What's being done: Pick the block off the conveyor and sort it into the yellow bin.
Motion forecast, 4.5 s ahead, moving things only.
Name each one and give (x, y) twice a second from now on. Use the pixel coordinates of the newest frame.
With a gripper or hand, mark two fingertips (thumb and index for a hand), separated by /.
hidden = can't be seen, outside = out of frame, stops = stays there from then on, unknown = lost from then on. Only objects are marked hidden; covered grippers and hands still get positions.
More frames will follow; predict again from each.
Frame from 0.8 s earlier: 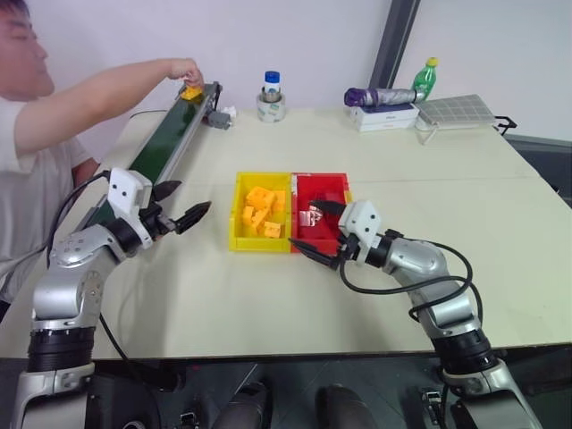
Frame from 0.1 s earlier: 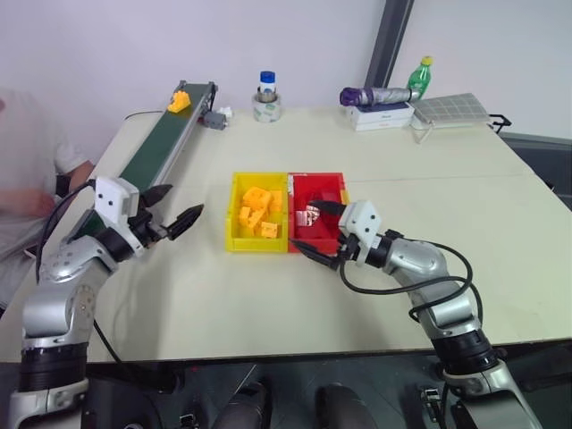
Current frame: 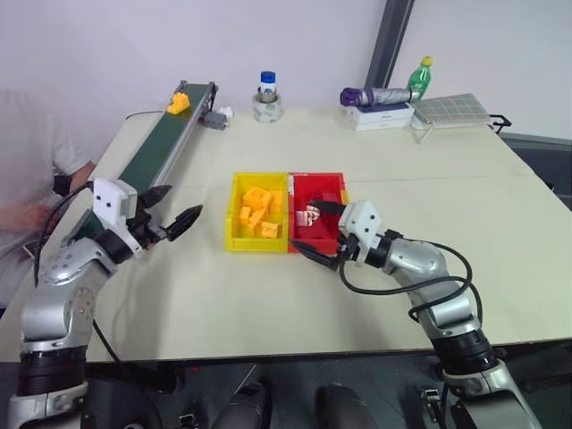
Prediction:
yellow toy block: (178, 104) (171, 114) (166, 123) (158, 134) (149, 147) (141, 161) (127, 176) (115, 192) (148, 188) (193, 179)
left gripper: (173, 186)/(203, 205) (130, 187)/(168, 200) (77, 194)/(122, 199) (59, 210)/(104, 211) (63, 210)/(107, 210) (66, 205)/(110, 203) (89, 186)/(129, 194) (99, 184)/(132, 195) (142, 176)/(170, 184) (195, 165)/(218, 170)
human hand: (52, 209)/(58, 220) (46, 227)/(53, 235) outside outside outside outside outside outside outside (52, 232)/(50, 241)

